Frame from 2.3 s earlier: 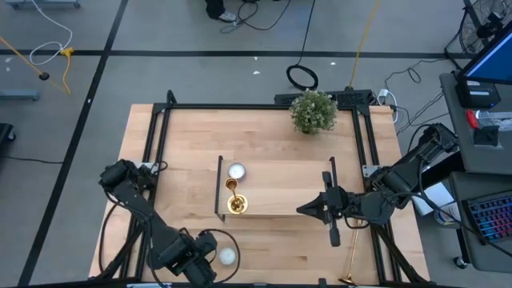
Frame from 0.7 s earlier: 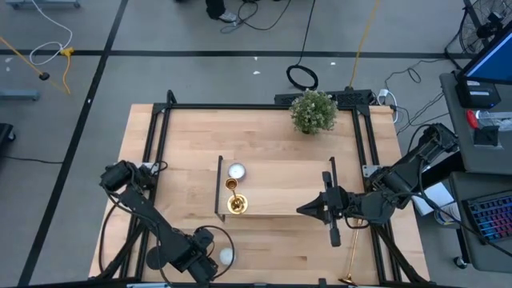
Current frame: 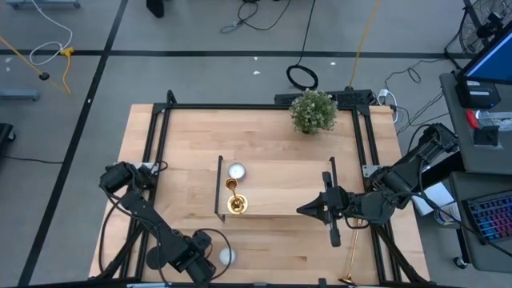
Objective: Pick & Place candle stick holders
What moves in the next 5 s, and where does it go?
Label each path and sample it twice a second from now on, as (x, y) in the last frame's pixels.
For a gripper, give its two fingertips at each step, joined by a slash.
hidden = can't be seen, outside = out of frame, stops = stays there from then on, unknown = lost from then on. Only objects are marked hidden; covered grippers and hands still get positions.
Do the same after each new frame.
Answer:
white candle in glass holder: hidden hidden hidden hidden hidden hidden hidden (206, 228) (213, 183) (209, 139) (232, 126)
robot's left gripper: (185, 253)/(201, 267) (185, 253)/(201, 267) (190, 257)/(201, 267) (193, 258)/(204, 268) (195, 258)/(208, 270) (195, 259)/(207, 270) (188, 251)/(200, 262) (209, 227)/(219, 234) (226, 180)/(227, 187) (219, 138)/(214, 143) (239, 130)/(241, 128)
robot's right gripper: (297, 210)/(297, 210) (297, 210)/(297, 210) (297, 210)/(297, 210) (297, 210)/(297, 210) (297, 210)/(297, 210) (297, 210)/(297, 210) (297, 210)/(297, 210) (296, 210)/(296, 210) (292, 198)/(292, 198) (281, 151)/(282, 147) (278, 140)/(284, 129)

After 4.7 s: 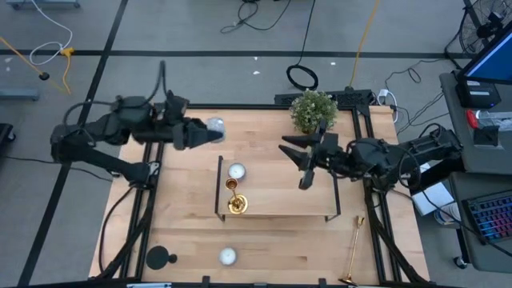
white candle in glass holder: (215, 130) (244, 123) (257, 126) (261, 129) (265, 132) (267, 134) hidden hidden hidden hidden hidden
robot's left gripper: (225, 131)/(223, 134) (247, 129)/(251, 125) (256, 131)/(264, 132) (256, 131)/(265, 133) (270, 139)/(278, 142) (271, 141)/(279, 143) (272, 144)/(280, 147) (271, 145)/(280, 148) (269, 145)/(279, 150) (258, 125)/(269, 129) (238, 116)/(249, 122)
robot's right gripper: (279, 145)/(282, 137) (281, 135)/(288, 123) (270, 135)/(280, 121) (265, 142)/(276, 124) (264, 142)/(275, 123) (262, 148)/(273, 128) (264, 148)/(274, 129) (266, 147)/(275, 132) (267, 149)/(276, 133) (265, 156)/(274, 141) (264, 162)/(272, 148)

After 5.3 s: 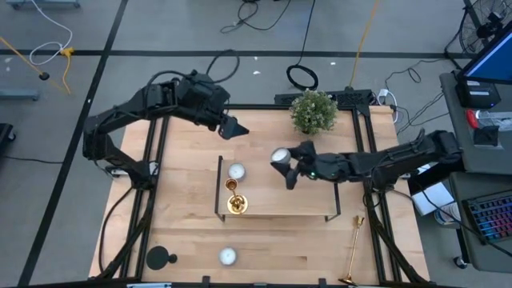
white candle in glass holder: (281, 158) (282, 161) (278, 167) (277, 170) stops
robot's left gripper: (237, 123)/(248, 131) (238, 130)/(249, 140) (238, 130)/(249, 140) (238, 131)/(250, 142) (238, 131)/(250, 142) (238, 131)/(249, 142) (238, 131)/(249, 144) (221, 136)/(233, 151) (197, 124)/(214, 138) stops
robot's right gripper: (272, 161)/(279, 150) (272, 164)/(279, 152) (269, 172)/(277, 161) (269, 175)/(276, 164) (269, 176)/(278, 163) (270, 175)/(278, 161) (266, 176)/(271, 161) (278, 182)/(279, 179) (289, 175)/(289, 175) (294, 170)/(294, 170) (291, 170)/(291, 170)

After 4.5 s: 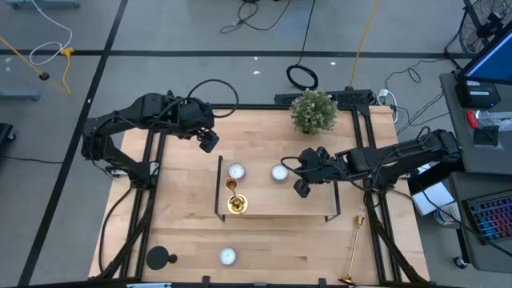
robot's left gripper: (194, 123)/(212, 137) (194, 123)/(213, 136) (194, 123)/(213, 136) (194, 121)/(212, 134) (193, 119)/(212, 132) (194, 120)/(212, 134) (197, 133)/(213, 148) (192, 177)/(204, 189) (172, 216)/(180, 220) (164, 227)/(171, 230) (144, 234)/(152, 237)
robot's right gripper: (294, 170)/(294, 170) (291, 170)/(291, 170) (286, 170)/(286, 170) (286, 169)/(286, 169) (285, 157)/(285, 157) (283, 160)/(283, 160) (285, 168)/(285, 168) (297, 194)/(297, 194) (313, 217)/(313, 217) (316, 223)/(316, 223) (318, 226)/(318, 226)

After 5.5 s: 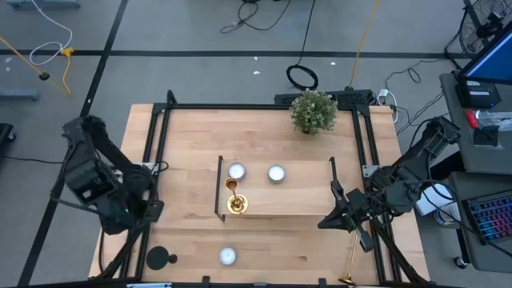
black candlestick holder: (161, 258) (161, 258) (161, 258) (161, 258) (161, 258) (161, 258) (161, 258) (161, 258) (161, 258) (162, 258) (173, 254)
robot's left gripper: (143, 218)/(150, 219) (144, 212)/(151, 213) (148, 202)/(154, 202) (145, 219)/(149, 220) (155, 233)/(156, 234) (152, 238)/(153, 239) (150, 248)/(151, 249) (151, 249)/(152, 251) (153, 253)/(153, 255) (153, 255)/(153, 255) (158, 250)/(157, 251)
robot's right gripper: (318, 226)/(318, 226) (317, 224)/(317, 224) (313, 220)/(313, 220) (307, 199)/(307, 199) (305, 191)/(305, 191) stops

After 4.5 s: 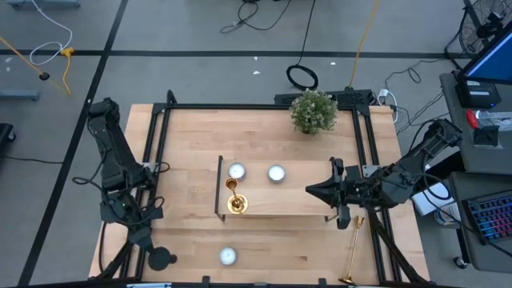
black candlestick holder: (162, 258) (173, 254) (180, 222) (207, 182) (261, 164) (276, 173) (283, 175) (288, 176) (290, 174) stops
robot's left gripper: (153, 255)/(153, 255) (158, 250)/(157, 251) (148, 233)/(147, 234) (186, 206)/(186, 207) (242, 186)/(242, 187) (260, 193)/(260, 194) (263, 194)/(264, 195) (267, 193)/(267, 194) (269, 192)/(269, 193) (269, 190)/(269, 191) (254, 175)/(258, 190)
robot's right gripper: (306, 188)/(306, 188) (306, 188)/(306, 188) (305, 186)/(305, 186) (297, 177)/(297, 177) (292, 170)/(290, 167) (291, 172)/(286, 163) (293, 172)/(287, 164) (290, 176)/(283, 168) (288, 174)/(284, 169) (286, 172)/(286, 171) (290, 173)/(289, 173)

